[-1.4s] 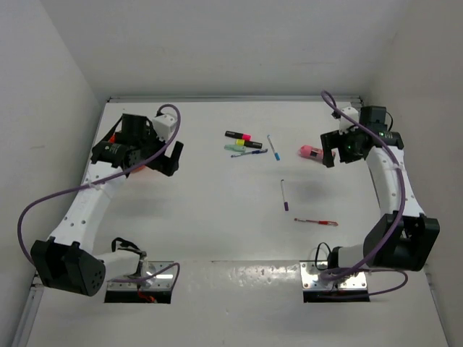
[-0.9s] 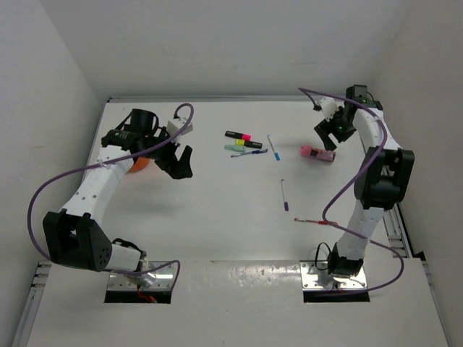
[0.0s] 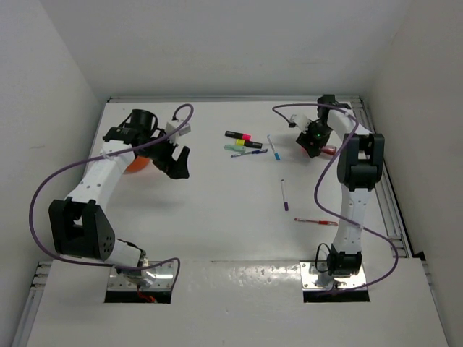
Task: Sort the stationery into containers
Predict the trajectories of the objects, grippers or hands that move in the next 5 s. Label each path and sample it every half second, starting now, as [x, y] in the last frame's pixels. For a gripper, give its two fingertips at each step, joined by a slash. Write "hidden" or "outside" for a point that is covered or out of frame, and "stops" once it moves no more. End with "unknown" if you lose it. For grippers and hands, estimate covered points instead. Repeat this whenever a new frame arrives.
pink-capped tube: [319, 150] [287, 155] [255, 160] [234, 166] [225, 172] [221, 175] [204, 170] [150, 128] [114, 125] [117, 131] [121, 133]
robot's left gripper: [174, 162]/[188, 175] [170, 155]/[182, 168] [177, 140]/[183, 155] [200, 146]/[201, 154] [206, 157]/[206, 161] [207, 161]/[207, 163] [194, 161]/[195, 162] [135, 114]/[136, 115] [103, 112]/[105, 113] [110, 119]/[111, 119] [114, 119]/[115, 120]
robot's right gripper: [312, 156]/[318, 145] [311, 159]/[314, 152] [251, 153]/[253, 143] [223, 176]/[222, 167] [216, 176]/[216, 166] [214, 180]/[214, 170] [214, 177]/[215, 156] [247, 162]/[255, 144] [261, 166]/[271, 152] [265, 166]/[276, 152] [265, 167]/[276, 154]

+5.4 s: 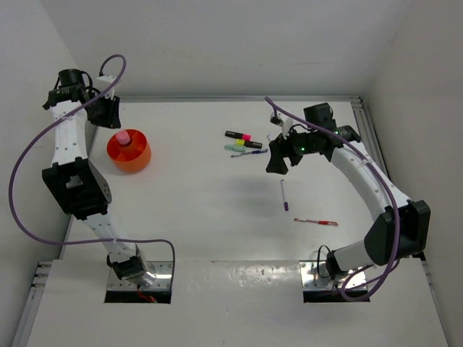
red pen: [316, 222] [316, 222] [316, 222] [316, 222] [315, 218] [304, 197] [269, 160] [254, 162] [240, 165] hidden hidden
robot's left gripper: [113, 123]/[120, 125] [114, 110]/[129, 117] [138, 119]/[152, 130] [141, 122]/[155, 133] [143, 125]/[157, 135] [145, 127]/[159, 138] [171, 136]/[178, 156] [217, 158]/[212, 175] [243, 168]/[234, 185] [247, 179]/[243, 185] [234, 163]/[234, 166]
robot's right gripper: [267, 168]/[277, 156] [298, 194]/[300, 190] [307, 216]/[309, 210] [308, 220]/[310, 213] [308, 220]/[309, 214] [301, 204]/[301, 204] [262, 153]/[262, 153] [241, 153]/[241, 153] [237, 157]/[237, 157] [233, 160]/[233, 160] [249, 121]/[253, 129]

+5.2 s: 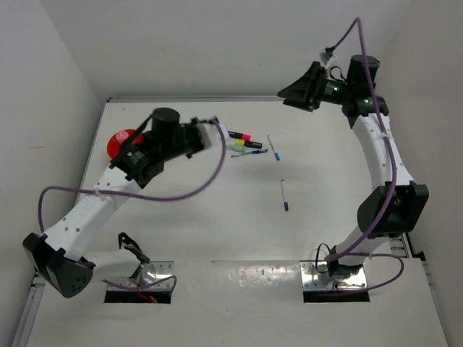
red pen: hidden [135, 112] [137, 113] [136, 121] [136, 128] [138, 136] stops
robot's left gripper: [206, 131]/[207, 134] [132, 96]/[135, 97] [133, 95]/[136, 96] [130, 101]/[133, 101] [129, 103]/[132, 103] [126, 107]/[138, 107] [128, 87]/[144, 91] [149, 100]/[163, 107] [153, 104]/[167, 112] [153, 106]/[167, 114] [154, 109]/[168, 116]
robot's right gripper: [278, 95]/[282, 101] [289, 116]/[294, 123] [290, 128]/[295, 134] [293, 132]/[299, 137] [293, 134]/[299, 139] [285, 139]/[288, 140] [271, 146]/[272, 143] [265, 154]/[266, 151] [254, 158]/[255, 154] stops

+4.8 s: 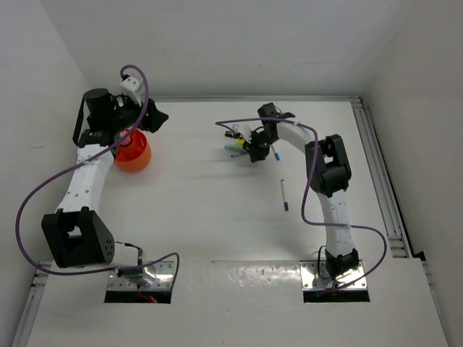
dark blue pen: [249, 153] [249, 153] [249, 153] [252, 171] [241, 176] [230, 176] [227, 180] [230, 180] [233, 179] [232, 166] [138, 116]
robot's left gripper: [154, 107]/[167, 115] [154, 110]/[168, 117] [153, 111]/[167, 118] [157, 119]/[169, 128] [183, 140]/[187, 159] [223, 179]/[218, 193] [235, 184]/[227, 198] [236, 179]/[229, 194] [234, 185]/[230, 193] [230, 171]/[229, 174] [133, 91]/[136, 91]
robot's right gripper: [252, 160]/[253, 156] [248, 152]/[250, 141] [249, 154]/[250, 149] [253, 171]/[253, 171] [242, 173]/[242, 173] [227, 174]/[227, 174] [222, 171]/[222, 171] [219, 175]/[219, 175] [217, 178]/[217, 178] [225, 149]/[229, 156] [292, 117]/[297, 124]

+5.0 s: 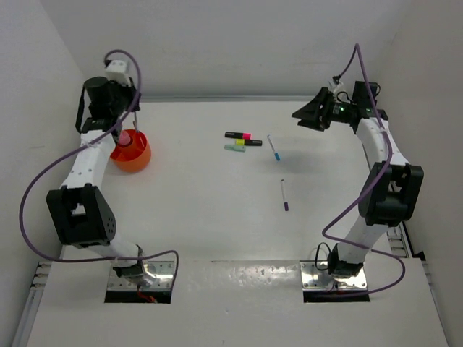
dark blue pen: [135, 115] [134, 111] [135, 124] [136, 133] stops
white marker with purple cap: [284, 195] [284, 195] [284, 195] [284, 195] [284, 195] [284, 195] [284, 195] [283, 195] [260, 182] [241, 182] [235, 189]
robot's left gripper: [138, 92]/[140, 92] [129, 89]/[132, 89] [129, 99]/[131, 99] [131, 106]/[133, 106] [128, 108]/[137, 107] [100, 70]/[121, 72] [96, 104]/[126, 109] [100, 112]/[129, 117] [191, 142]/[195, 167] [236, 189]/[227, 207] [245, 186]/[237, 200]
robot's right gripper: [292, 115]/[297, 122] [290, 128]/[294, 134] [289, 129]/[293, 136] [284, 134]/[288, 140] [281, 136]/[285, 142] [281, 150]/[288, 150] [284, 196]/[292, 195] [287, 196]/[288, 196] [256, 179]/[257, 179] [240, 184]/[240, 184] [233, 192]/[233, 192]

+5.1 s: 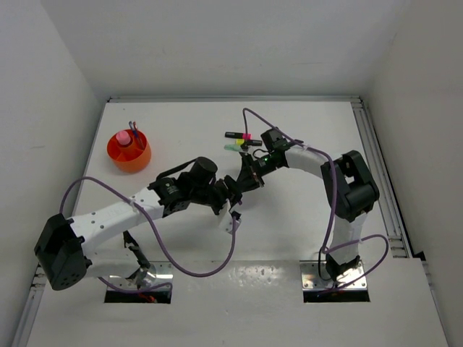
white marker with purple cap: [234, 190] hidden hidden [141, 135] [128, 141] [129, 144] [128, 147] [135, 156] stops
robot's left gripper: [245, 188]/[237, 201] [242, 197]/[238, 203] [231, 186]/[231, 190] [146, 122]/[149, 124] [126, 127]/[129, 129] [130, 133]/[132, 134] [128, 135]/[130, 137] [120, 126]/[131, 135] [128, 100]/[140, 113] [132, 110]/[144, 121] [133, 112]/[145, 124]
robot's right gripper: [233, 192]/[233, 192] [231, 194]/[231, 194] [230, 174]/[236, 183] [259, 150]/[263, 158] [259, 155]/[263, 162] [259, 156]/[263, 164] [258, 158]/[263, 165] [265, 159]/[273, 162] [280, 151]/[286, 150] [275, 149]/[282, 147] [277, 151]/[277, 151]

